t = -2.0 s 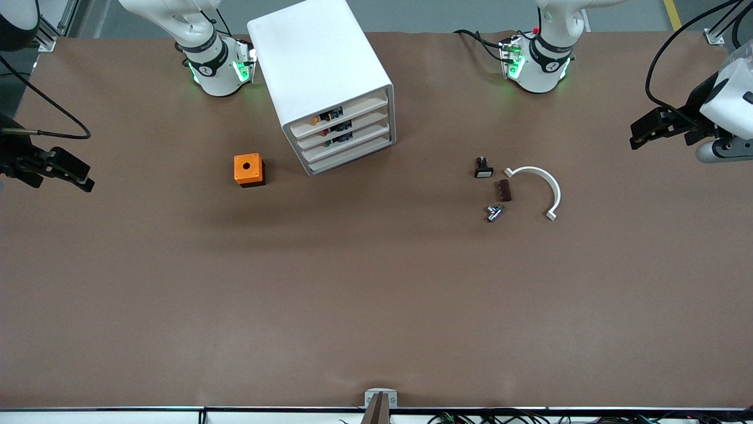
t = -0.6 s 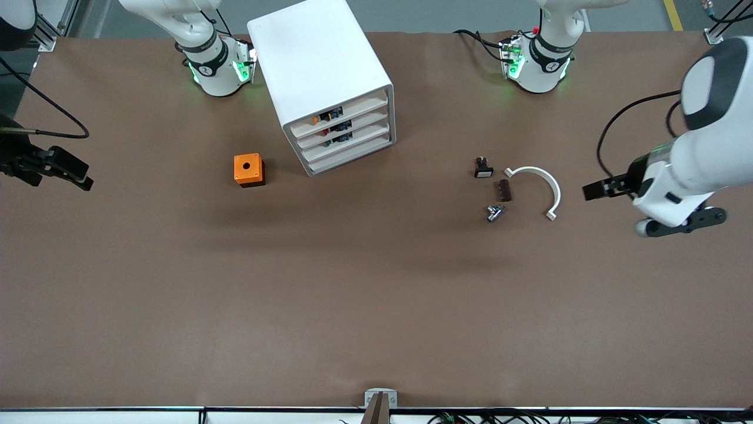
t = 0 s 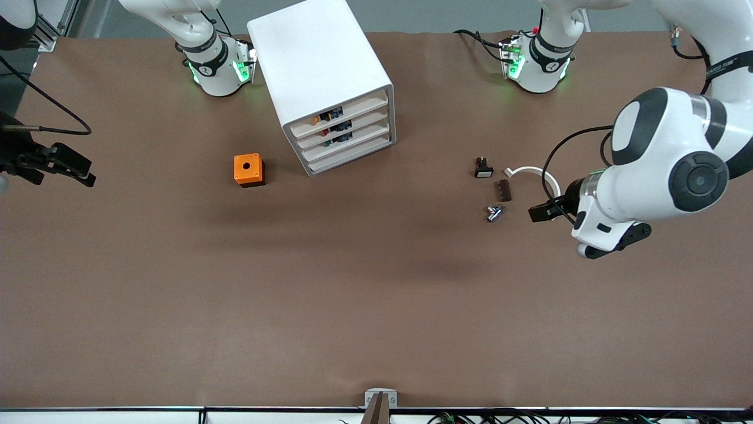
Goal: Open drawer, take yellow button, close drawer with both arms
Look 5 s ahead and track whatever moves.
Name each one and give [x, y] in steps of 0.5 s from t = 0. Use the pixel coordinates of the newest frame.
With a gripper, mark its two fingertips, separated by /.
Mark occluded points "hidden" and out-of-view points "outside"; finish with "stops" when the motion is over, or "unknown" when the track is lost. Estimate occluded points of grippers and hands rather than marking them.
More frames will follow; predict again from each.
white top drawer: [326, 81] [326, 81] [326, 81] [326, 81] [326, 81] [326, 81] [326, 81] [326, 81] [329, 89] [342, 118] [347, 130]
yellow button with dark body: [328, 115] [328, 115] [328, 115] [328, 115] [328, 115] [328, 115] [328, 115] [328, 115] [333, 121] [346, 150] [349, 162]
robot's left gripper: [534, 210]/[570, 195] [491, 210]/[523, 189] [481, 209]/[505, 180] [436, 188]/[445, 154] [401, 167]/[400, 135] [374, 146]/[368, 119] [361, 127]/[356, 102] [356, 118]/[353, 104] [362, 124]/[361, 121] [379, 154]/[378, 151] [386, 167]/[385, 163]
robot's right gripper: [43, 180]/[91, 183] [43, 179]/[91, 181] [43, 179]/[91, 181] [43, 178]/[91, 181] [41, 178]/[89, 180] [38, 176]/[85, 179] [49, 175]/[95, 179] [94, 174]/[131, 188] [137, 172]/[170, 191] [203, 166]/[232, 191] [270, 151]/[295, 180]

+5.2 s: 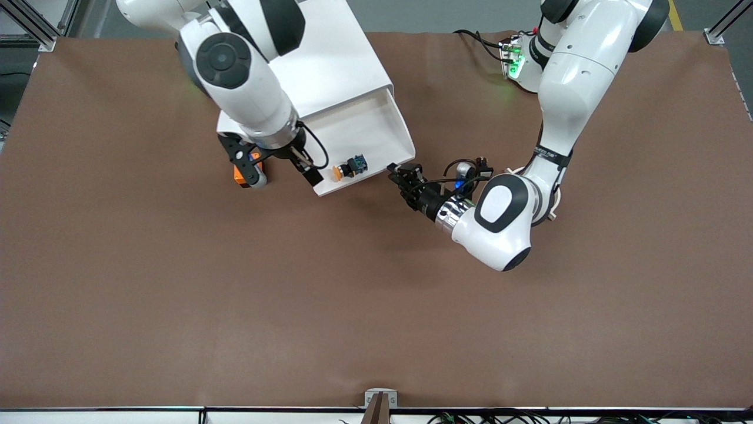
white top drawer: [348, 134] [348, 134] [348, 134] [348, 134] [348, 134] [348, 134] [348, 134] [348, 134] [339, 112] [329, 90] [326, 81]
yellow button with dark body: [349, 167] [349, 167] [349, 167] [346, 170] [317, 192] [236, 233] [175, 261] [188, 272] [193, 273] [197, 273] [199, 273]
robot's left gripper: [389, 172]/[388, 165] [412, 203]/[408, 177] [480, 238]/[477, 206] [497, 241]/[503, 201] [502, 239]/[523, 207] [464, 239]/[495, 219] [409, 237]/[441, 223] [377, 210]/[409, 196] [352, 170]/[382, 157] [335, 137]/[366, 125] [332, 127]/[363, 115]
robot's right gripper: [293, 148]/[315, 178] [330, 148]/[348, 177] [345, 148]/[362, 174] [350, 160]/[358, 171] [322, 180]/[334, 189] [227, 224]/[242, 230] [170, 252]/[184, 254] [182, 264]/[196, 263] [189, 266]/[203, 266] [173, 273]/[205, 271] [137, 279]/[174, 278]

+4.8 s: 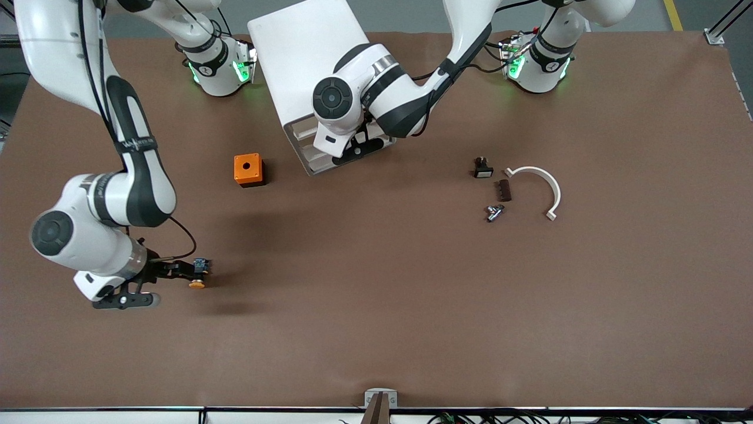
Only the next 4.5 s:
robot's left gripper: [334, 132]/[365, 119] [333, 128]/[363, 116] [365, 172]/[394, 155] [489, 222]/[523, 199] [606, 221]/[649, 199] [662, 205]/[709, 188] [671, 179]/[718, 168] [650, 175]/[698, 166] [650, 157]/[700, 151] [621, 152]/[669, 149]
robot's right gripper: [156, 279]/[190, 277] [118, 272]/[157, 272] [91, 224]/[132, 228] [77, 196]/[120, 200] [61, 184]/[107, 188] [51, 184]/[98, 188] stops

